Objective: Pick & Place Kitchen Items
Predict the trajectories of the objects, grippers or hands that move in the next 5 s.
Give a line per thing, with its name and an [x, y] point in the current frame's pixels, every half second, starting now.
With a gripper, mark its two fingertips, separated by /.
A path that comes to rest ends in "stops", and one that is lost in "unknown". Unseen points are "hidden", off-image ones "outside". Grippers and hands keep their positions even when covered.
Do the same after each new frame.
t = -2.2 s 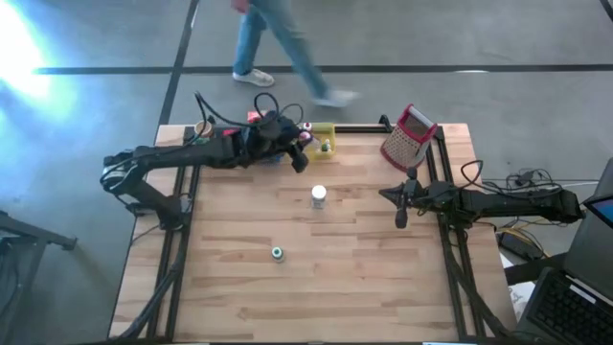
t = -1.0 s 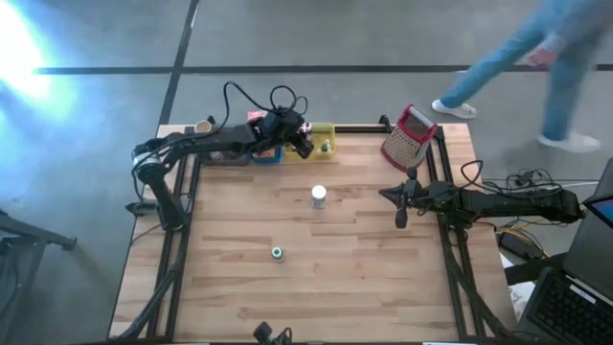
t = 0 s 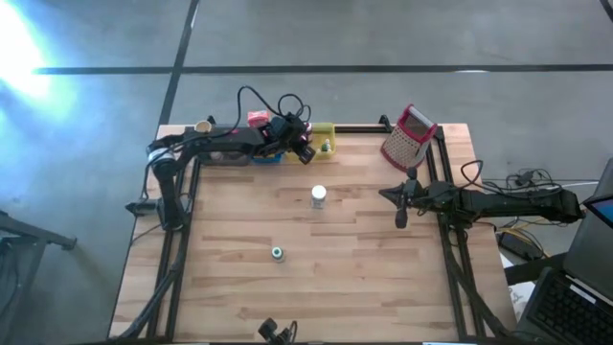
robot's left gripper: [301, 135]/[306, 140] [300, 137]/[306, 142] [299, 137]/[306, 143] [299, 131]/[308, 138] [300, 128]/[308, 137] [305, 148]/[310, 159] [314, 175]/[315, 187] [319, 184]/[319, 194] stops

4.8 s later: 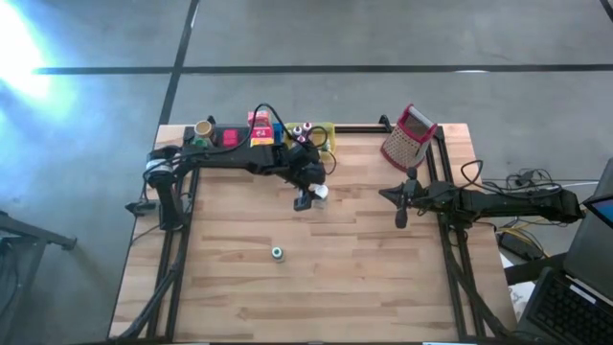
spice jar with white lid: [320, 196] [322, 195] [325, 189] [332, 194] [333, 195] [333, 195] [333, 196] [329, 197] [306, 190] hidden hidden
robot's left gripper: [322, 184]/[321, 198] [326, 183]/[323, 197] [323, 176]/[323, 190] [323, 176]/[323, 192] [324, 176]/[323, 192] [327, 181]/[323, 196] [325, 187]/[322, 200] [321, 189]/[318, 201] [287, 175]/[285, 188] [239, 157]/[240, 172] [234, 143]/[230, 156]

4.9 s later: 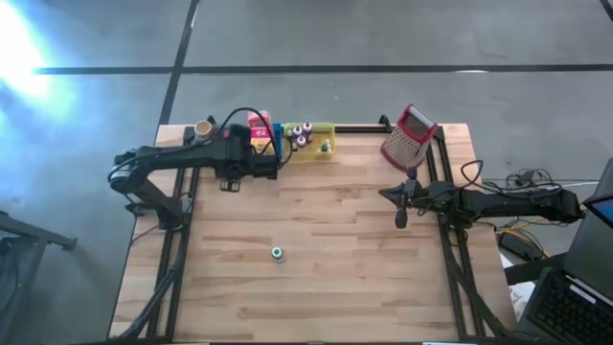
robot's left gripper: [235, 145]/[233, 159] [230, 140]/[219, 148] [229, 139]/[217, 144] [229, 134]/[217, 141] [226, 133]/[214, 139] [226, 130]/[215, 138] [225, 137]/[214, 143] [229, 139]/[217, 147] [229, 137]/[216, 145] [230, 132]/[217, 142] [248, 122]/[240, 137]

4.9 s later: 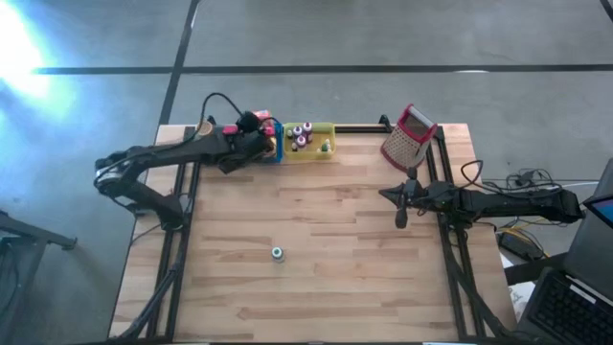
small green bottle with white cap: [278, 255] [278, 255] [278, 255] [278, 255] [278, 255] [278, 255] [278, 255] hidden hidden hidden [302, 131]
robot's left gripper: [242, 120]/[233, 134] [268, 144]/[275, 163] [289, 197]/[290, 215] [282, 230]/[280, 250] [277, 234]/[275, 255] [280, 243]/[279, 262] [280, 244]/[278, 262] [280, 246]/[279, 258] [281, 247]/[280, 255] [294, 212]/[295, 221] [305, 138]/[309, 145]

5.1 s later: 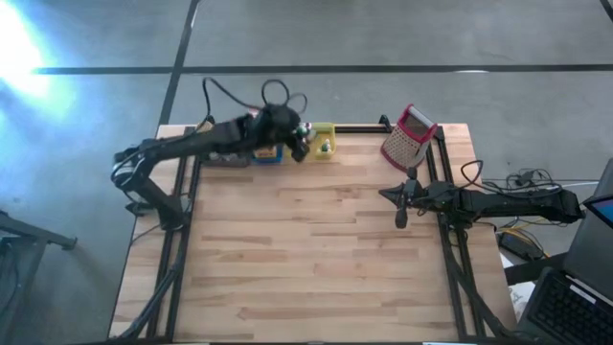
small green bottle with white cap: [302, 131] [312, 129] hidden hidden hidden hidden hidden hidden hidden hidden [308, 142]
robot's left gripper: [301, 128]/[306, 134] [310, 126]/[315, 132] [309, 129]/[314, 134] [305, 133]/[311, 137] [306, 134]/[311, 139] [306, 137]/[310, 141] [305, 136]/[312, 143] [306, 132]/[312, 140] [311, 130]/[316, 138] [330, 165]/[331, 171] [289, 174]/[290, 179]

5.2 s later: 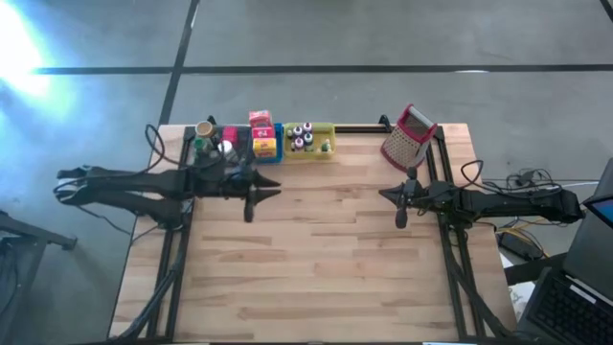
robot's left gripper: [281, 182]/[282, 188] [259, 197]/[259, 203] [247, 201]/[247, 207] stops

